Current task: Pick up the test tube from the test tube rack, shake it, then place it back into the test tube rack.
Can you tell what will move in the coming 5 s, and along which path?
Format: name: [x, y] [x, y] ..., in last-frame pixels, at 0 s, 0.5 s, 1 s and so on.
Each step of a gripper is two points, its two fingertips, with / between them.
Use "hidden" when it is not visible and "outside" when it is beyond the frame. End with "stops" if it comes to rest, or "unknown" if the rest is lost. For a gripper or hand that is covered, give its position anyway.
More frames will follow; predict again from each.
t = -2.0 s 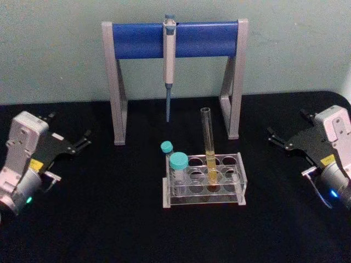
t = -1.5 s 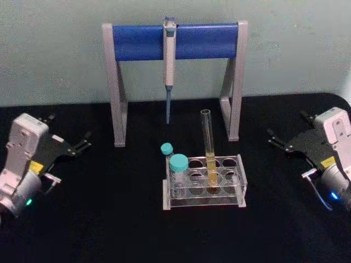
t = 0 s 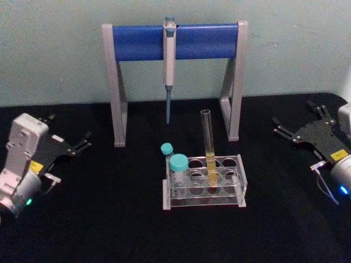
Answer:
robot's right gripper: [278, 123]/[310, 107] [252, 129]/[281, 108] [222, 139]/[248, 115] [206, 134]/[230, 112] [199, 139]/[223, 119] [198, 141]/[221, 121] [198, 141]/[221, 121] [198, 140]/[221, 121] [202, 136]/[216, 124] [207, 133]/[213, 128] [207, 133]/[213, 128]

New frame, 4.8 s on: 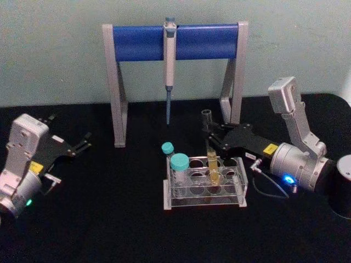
glass test tube with yellow liquid: [211, 150] [212, 144] [226, 108] [232, 94] [227, 98] [230, 113] [238, 117] [234, 104] [230, 108] [246, 122] [244, 110]
robot's right gripper: [207, 133]/[213, 128] [209, 128]/[214, 123] [227, 92]/[233, 87] [235, 82]/[242, 77] [231, 86]/[238, 81] [223, 108]/[227, 102] [243, 108]/[248, 101] [235, 89]/[242, 84] [221, 96]/[226, 91] [244, 111]/[248, 105] [246, 93]/[252, 88]

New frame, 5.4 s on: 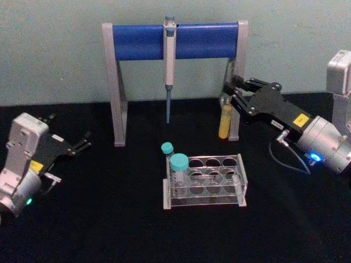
glass test tube with yellow liquid: [229, 100] [230, 119] [240, 104] [233, 97] [229, 103] [231, 109] [229, 109] [225, 116] [220, 129] [216, 139] [215, 143]
robot's right gripper: [228, 88]/[235, 83] [232, 107]/[237, 101] [246, 97]/[252, 91] [232, 82]/[238, 76] [231, 93]/[236, 87] [233, 97]/[238, 92] [230, 98]/[236, 92] [226, 103]/[231, 97] [220, 115]/[225, 109] [216, 124]/[221, 119] [214, 131]/[218, 126]

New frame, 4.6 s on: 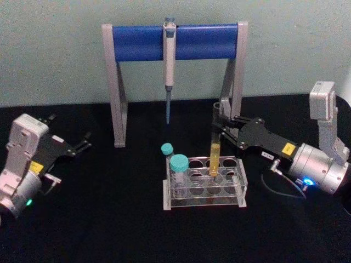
glass test tube with yellow liquid: [216, 140] [214, 143] [213, 146] [212, 148] [212, 148] [212, 148] [211, 149] stops
robot's right gripper: [215, 126]/[220, 121] [213, 132]/[218, 127] [212, 136]/[216, 130] [210, 137]/[215, 131] [210, 138]/[214, 132] [210, 137]/[214, 132] [208, 138]/[215, 130] [203, 144]/[218, 125] [202, 146]/[221, 123] [229, 98]/[254, 79] [261, 109]/[293, 98]

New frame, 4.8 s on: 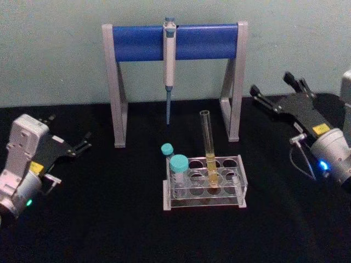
robot's right gripper: [255, 92]/[288, 79] [259, 134]/[290, 123] [258, 139]/[289, 128] stops

